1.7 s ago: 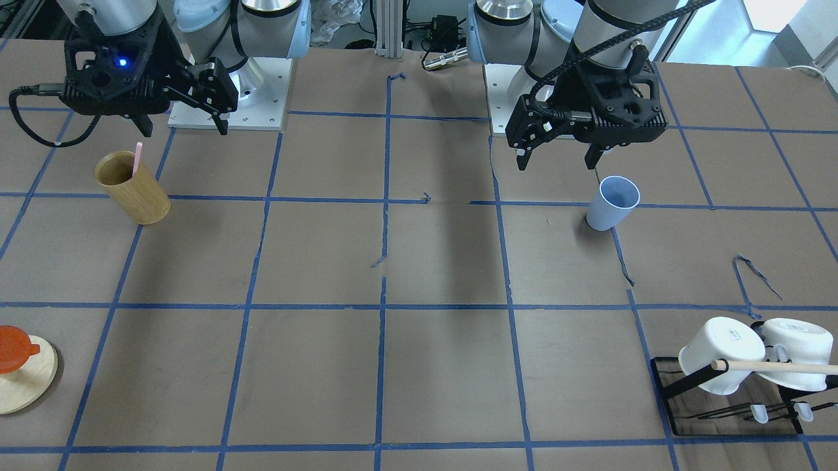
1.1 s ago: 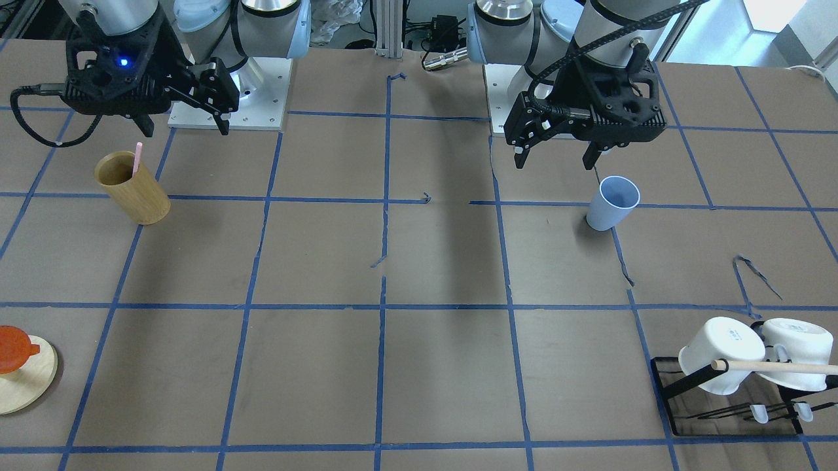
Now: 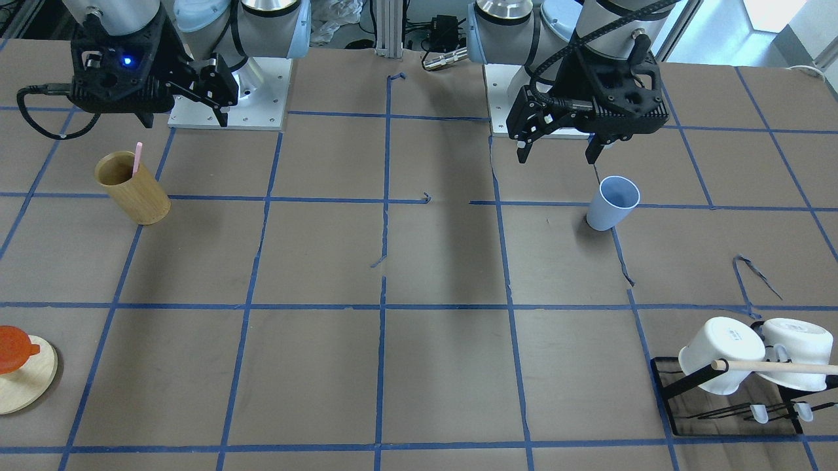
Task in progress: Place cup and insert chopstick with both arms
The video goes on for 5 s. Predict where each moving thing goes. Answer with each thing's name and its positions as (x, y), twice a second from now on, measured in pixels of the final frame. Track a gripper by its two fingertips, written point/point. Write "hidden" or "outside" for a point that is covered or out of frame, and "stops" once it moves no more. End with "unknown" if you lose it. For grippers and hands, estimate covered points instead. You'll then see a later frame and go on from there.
wooden cylindrical holder: (132, 187) (132, 187) (132, 187) (132, 187) (132, 187) (132, 187) (132, 187) (132, 187) (132, 187) (132, 187) (133, 211)
robot's left gripper: (586, 160)/(523, 160) (586, 160)/(524, 160) (586, 160)/(524, 160) (586, 160)/(524, 160) (586, 159)/(524, 159) (583, 160)/(522, 160) (596, 171)/(540, 167) (631, 192)/(580, 184) (625, 199)/(579, 197) (617, 189)/(574, 192) (606, 192)/(576, 194)
robot's right gripper: (223, 124)/(154, 124) (223, 125)/(155, 125) (222, 125)/(154, 125) (214, 132)/(147, 125) (165, 152)/(107, 132) (158, 158)/(107, 135) (154, 155)/(116, 134) (157, 154)/(134, 141) (154, 153)/(137, 142) (153, 153)/(139, 144) (148, 150)/(144, 147)

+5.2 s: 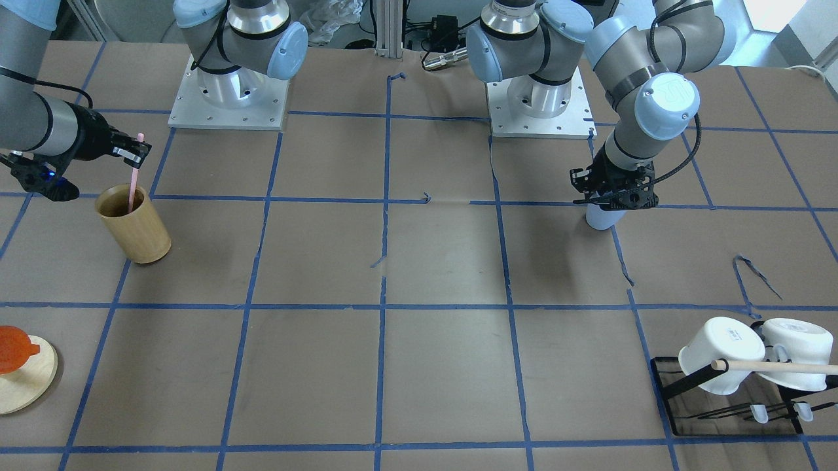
light blue cup: (611, 203) (618, 207) (578, 221) (508, 242) (439, 264) (409, 314) (393, 339) (384, 351) (377, 361) stops
pink chopstick: (134, 188) (124, 183) (118, 173) (113, 159) (110, 147) (136, 148) (159, 160) (181, 178) (203, 198) (237, 228) (270, 259)
wooden cylindrical holder: (134, 224) (121, 220) (117, 218) (117, 218) (117, 218) (117, 218) (117, 218) (117, 218) (117, 218) hidden hidden
robot's left gripper: (597, 194)/(585, 194) (599, 195)/(597, 195) (591, 205)/(588, 205) (501, 226)/(499, 227) (423, 258)/(421, 260) (389, 301)/(387, 303) (372, 356)/(370, 358) (370, 363)/(368, 365) (371, 362)/(363, 368) (390, 343)/(346, 375) (423, 266)/(363, 285)
robot's right gripper: (147, 149)/(143, 146) (137, 142)/(133, 139) (135, 130)/(131, 127) (116, 110)/(112, 107) (123, 98)/(119, 95) (148, 102)/(145, 99) (168, 106)/(166, 103) (183, 122)/(182, 120) (202, 150)/(202, 146) (218, 166)/(220, 162) (255, 207)/(256, 201)

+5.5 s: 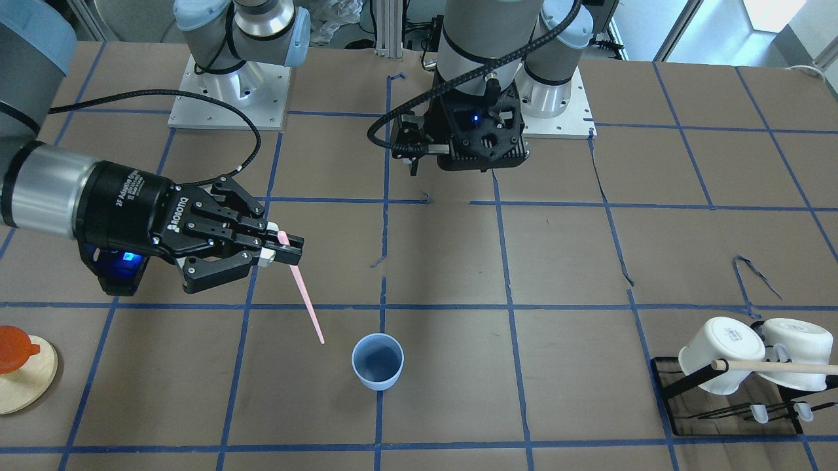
pink chopstick: (302, 288) (321, 305) (340, 322) (353, 331) (358, 338) (354, 347) (349, 356) stops
robot's left gripper: (481, 167)/(417, 172) (525, 152)/(465, 153) (581, 165)/(517, 159) (589, 159)/(525, 153) (589, 157)/(525, 150) stops
robot's right gripper: (302, 257)/(303, 250) (334, 290)/(335, 283) (341, 308)/(342, 300) (348, 315)/(349, 308) (362, 322)/(363, 315) (360, 331)/(363, 302) (331, 339)/(339, 270) (290, 302)/(295, 243) (259, 225)/(229, 184) (215, 168)/(155, 147) (213, 172)/(148, 160)

